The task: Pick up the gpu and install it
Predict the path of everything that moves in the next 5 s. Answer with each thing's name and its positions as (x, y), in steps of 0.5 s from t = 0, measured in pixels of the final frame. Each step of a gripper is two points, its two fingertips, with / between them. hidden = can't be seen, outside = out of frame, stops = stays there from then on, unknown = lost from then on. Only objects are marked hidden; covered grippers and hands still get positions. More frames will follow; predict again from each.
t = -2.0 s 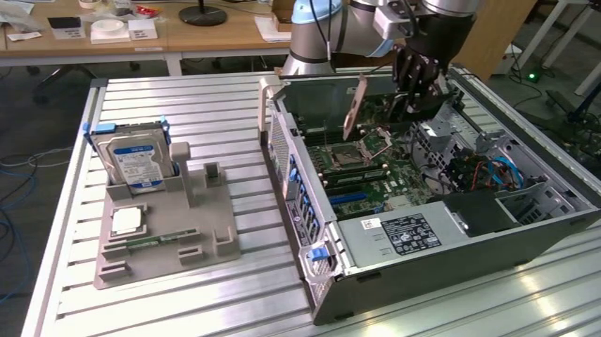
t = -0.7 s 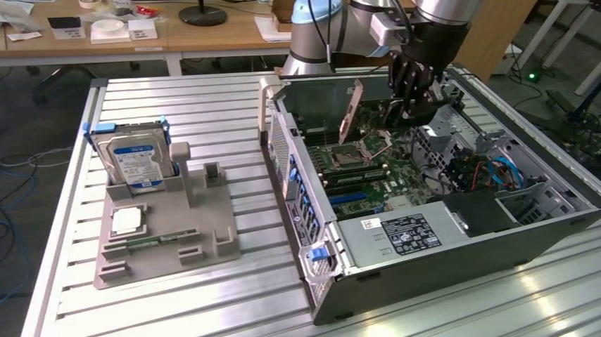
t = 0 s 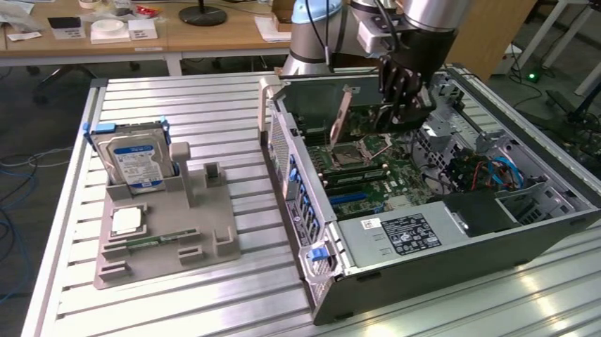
graphics card with metal bracket: (385, 116) (382, 121) (380, 125) (379, 129) (377, 133) (376, 137) (374, 141) (372, 145) (370, 148) (368, 151) (366, 154)
gripper: (386, 122)/(390, 130) (383, 126)/(388, 134) (382, 130)/(386, 138) (381, 134)/(385, 141) (380, 137)/(384, 145) (376, 141)/(380, 149) (375, 143)/(379, 151) (376, 148)/(380, 155) (373, 152)/(377, 160) (373, 155)/(377, 163) (369, 158)/(373, 166)

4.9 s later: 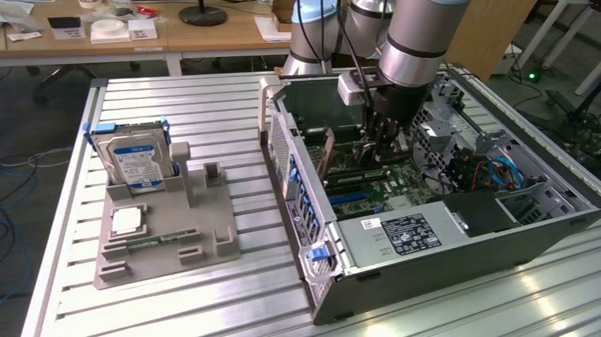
graphics card with metal bracket: (366, 154) (365, 157) (364, 162) (362, 166) (360, 170) (360, 172) (359, 173) (358, 175) stops
gripper: (370, 158)/(374, 166) (370, 161)/(373, 169) (369, 166)/(373, 174) (366, 170)/(369, 178) (363, 174)/(367, 182) (362, 176)/(365, 184) (362, 176)/(365, 184) (359, 178)/(363, 186) (358, 180)/(361, 188) stops

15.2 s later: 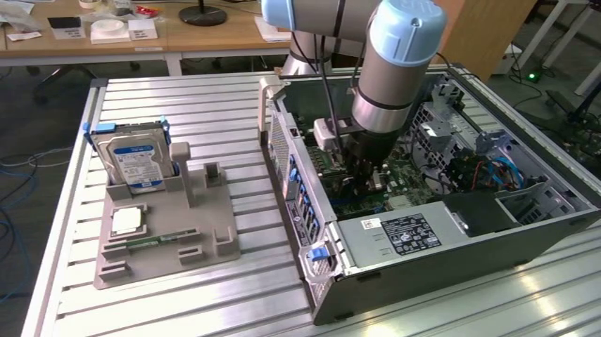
gripper: (350, 190)/(353, 198) (350, 190)/(353, 198) (349, 191)/(353, 199) (349, 191)/(353, 199) (348, 194)/(352, 202) (348, 194)/(352, 202) (348, 194)/(352, 202) (349, 190)/(354, 201) (352, 184)/(356, 195) (354, 176)/(359, 187) (357, 169)/(363, 180)

